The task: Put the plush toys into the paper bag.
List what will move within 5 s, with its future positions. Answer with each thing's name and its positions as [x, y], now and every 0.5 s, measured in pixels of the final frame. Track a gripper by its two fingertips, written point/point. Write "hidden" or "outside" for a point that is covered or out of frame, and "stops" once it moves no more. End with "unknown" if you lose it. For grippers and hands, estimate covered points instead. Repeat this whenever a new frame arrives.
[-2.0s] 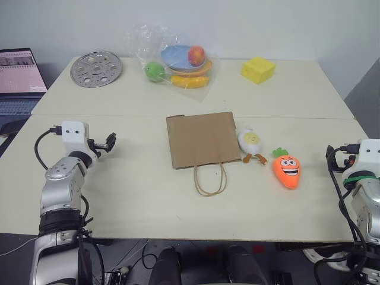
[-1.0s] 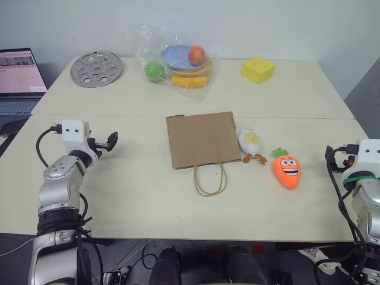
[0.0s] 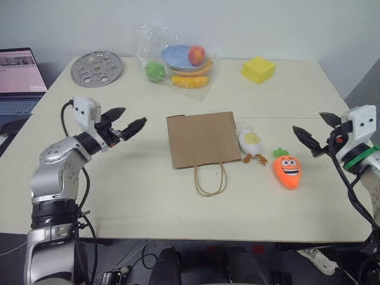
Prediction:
brown paper bag: [205, 141] [205, 141] [205, 141] [205, 141] [205, 141] [205, 141] [205, 141] [207, 138] [207, 127] [208, 128] [194, 128]
left gripper: [126, 108]/[147, 118] [156, 129]/[166, 147] [185, 150]/[186, 176] [200, 159]/[197, 188] [203, 162]/[200, 190] [207, 164]/[204, 193] [213, 161]/[211, 179] [212, 149]/[212, 154] [211, 113]/[211, 116] [216, 112]/[217, 115] [208, 90]/[210, 93]
right gripper: [293, 126]/[319, 113] [279, 142]/[299, 122] [265, 159]/[279, 130] [259, 163]/[272, 132] [258, 161]/[273, 130] [257, 159]/[273, 129] [259, 158]/[276, 127] [259, 161]/[276, 131] [242, 166]/[249, 154] [218, 144]/[220, 141] [197, 130]/[205, 125]

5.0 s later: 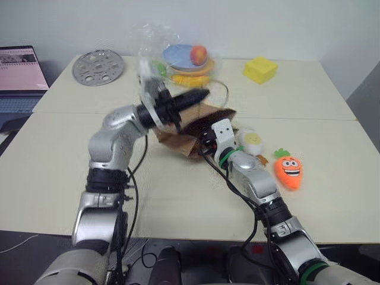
brown paper bag: [194, 128] [192, 125] [190, 122] [189, 122] [188, 121] [188, 121] [188, 121] [191, 121] stops
white egg plush toy: [251, 144] [251, 144] [251, 144] [251, 144] [251, 144] [252, 141] [251, 119] [217, 128] [205, 125] [191, 122] [199, 125]
left gripper: [208, 90]/[210, 93] [203, 84]/[204, 86] [198, 78]/[199, 80] [195, 75]/[196, 77] [194, 77]/[195, 80] [193, 79]/[194, 81] [195, 81]/[196, 83] [198, 82]/[199, 84] [201, 83]/[202, 85] [207, 84]/[208, 87] [207, 84]/[208, 87]
right gripper: [197, 130]/[205, 125] [205, 125]/[218, 116] [213, 119]/[232, 106] [241, 118]/[267, 103] [244, 142]/[264, 130] [252, 147]/[258, 141] [257, 127]/[260, 121] [227, 134]/[231, 126] [214, 129]/[217, 123] [198, 127]/[201, 121] [193, 121]/[208, 102]

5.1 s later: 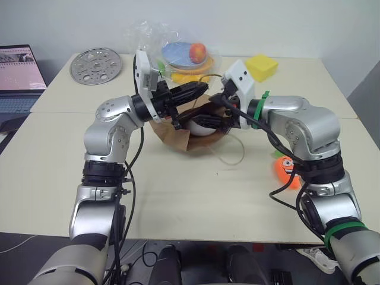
orange carrot plush toy: [287, 169] [287, 169] [288, 168] [276, 152] [252, 131] [217, 132] [192, 128] [195, 133] [198, 137] [198, 137] hidden
right gripper: [192, 119]/[209, 99] [250, 153]/[269, 137] [284, 178]/[300, 170] [280, 167]/[289, 161] [264, 145]/[268, 140] [230, 141]/[234, 136] [202, 137]/[207, 131] [228, 144]/[239, 134] [245, 153]/[262, 138] [230, 161]/[247, 152] [229, 141]/[240, 136]

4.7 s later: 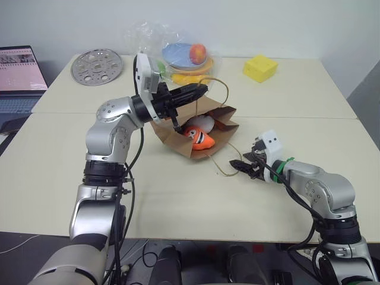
brown paper bag: [194, 127] [194, 127] [194, 127] [196, 126] [198, 125] [197, 125] [199, 125] [202, 125] [209, 135] [218, 147] [227, 160]
left gripper: [207, 86]/[208, 88] [201, 78]/[202, 81] [195, 70]/[196, 73] [193, 94]/[194, 97] [196, 93]/[197, 95] [149, 94]/[167, 112] [161, 109]/[183, 124] [173, 123]/[199, 136] [183, 133]/[199, 141] [190, 140]/[199, 145] [197, 147]/[198, 150]
right gripper: [229, 162]/[243, 155] [229, 128]/[238, 123] [229, 94]/[232, 91] [226, 94]/[227, 92] [219, 101]/[220, 99] [236, 90]/[241, 87] [232, 111]/[239, 95] [229, 132]/[237, 102] [245, 126]/[252, 95] [265, 118]/[271, 86] [286, 110]/[290, 78]

